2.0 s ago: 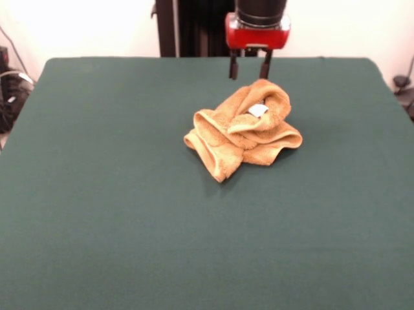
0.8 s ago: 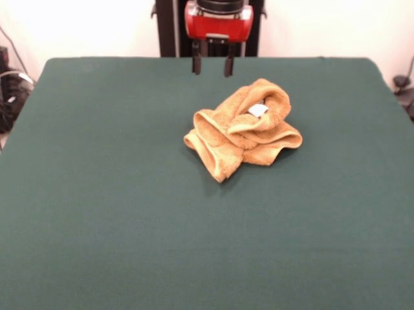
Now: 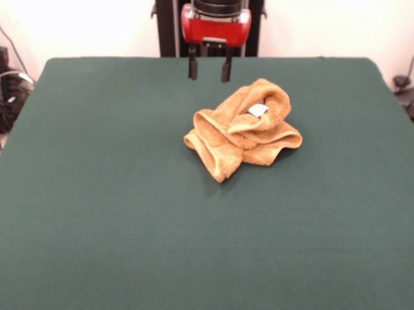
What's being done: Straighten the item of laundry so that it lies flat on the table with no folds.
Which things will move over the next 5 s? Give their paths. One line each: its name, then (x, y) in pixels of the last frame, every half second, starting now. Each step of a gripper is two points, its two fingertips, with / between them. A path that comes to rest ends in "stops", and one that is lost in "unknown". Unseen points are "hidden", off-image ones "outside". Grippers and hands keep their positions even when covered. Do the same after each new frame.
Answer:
gripper: (225, 81)/(201, 79) (220, 88)/(195, 86) (220, 100)/(195, 97) (237, 101)/(212, 99) (241, 103)/(215, 101) (237, 107)/(212, 105) (242, 117)/(218, 115) (246, 120)/(223, 118) (244, 119)/(220, 117) (246, 115)/(222, 113) (247, 116)/(223, 114)

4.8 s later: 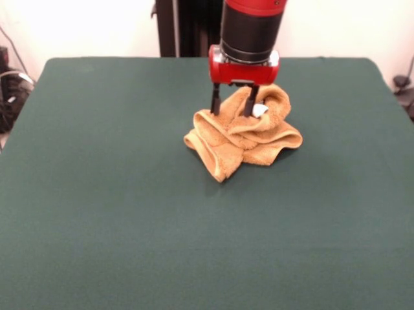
gripper: (246, 115)/(222, 114) (247, 115)/(223, 114) (248, 116)/(224, 114) (254, 117)/(229, 116) (265, 117)/(240, 116) (265, 117)/(240, 116) (264, 121)/(239, 120) (262, 130)/(237, 129) (262, 132)/(238, 131) (262, 133)/(238, 131) (257, 139)/(233, 137)

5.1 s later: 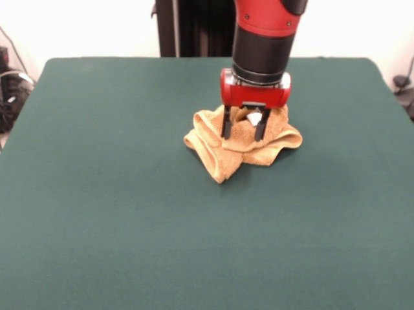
gripper: (257, 140)/(233, 138) (256, 144)/(232, 142) (255, 148)/(232, 146) (255, 149)/(231, 147) (255, 149)/(231, 147) (255, 145)/(231, 143) (246, 144)/(221, 142) (234, 145)/(210, 142) (233, 145)/(209, 142) (236, 141)/(212, 139) (241, 137)/(217, 135)

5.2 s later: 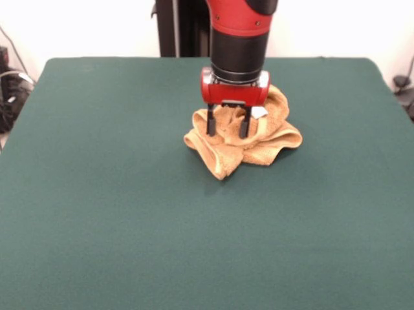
gripper: (242, 137)/(219, 135) (246, 138)/(222, 137) (248, 139)/(224, 138) (248, 139)/(224, 138) (248, 139)/(224, 138) (248, 139)/(225, 138) (248, 139)/(225, 138) (239, 138)/(238, 138) (241, 138)/(240, 138) (241, 138)/(240, 138) (247, 141)/(246, 141)

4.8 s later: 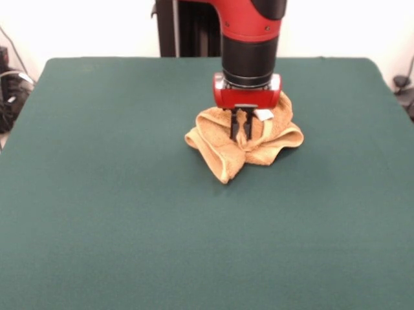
gripper: (245, 139)/(244, 139) (248, 143)/(247, 143) (247, 143)/(246, 143) (247, 143)/(246, 143) (246, 141)/(245, 141) (245, 141)/(244, 141) (245, 141)/(244, 140) (245, 141)/(244, 140) (244, 140)/(243, 140) (243, 139)/(242, 139) (234, 133)/(233, 133)

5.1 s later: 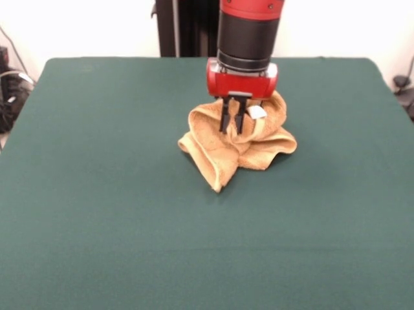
orange towel: (236, 134) (233, 132) (231, 131) (229, 129) (218, 130) (210, 129) (207, 126) (207, 124) stops
gripper: (234, 133)/(233, 133) (234, 125)/(233, 125) (234, 119)/(233, 119) (233, 115)/(232, 115) (225, 115)/(224, 114) (215, 111)/(214, 111) (211, 106)/(210, 106) (210, 103)/(208, 103) (216, 103)/(215, 103) stops

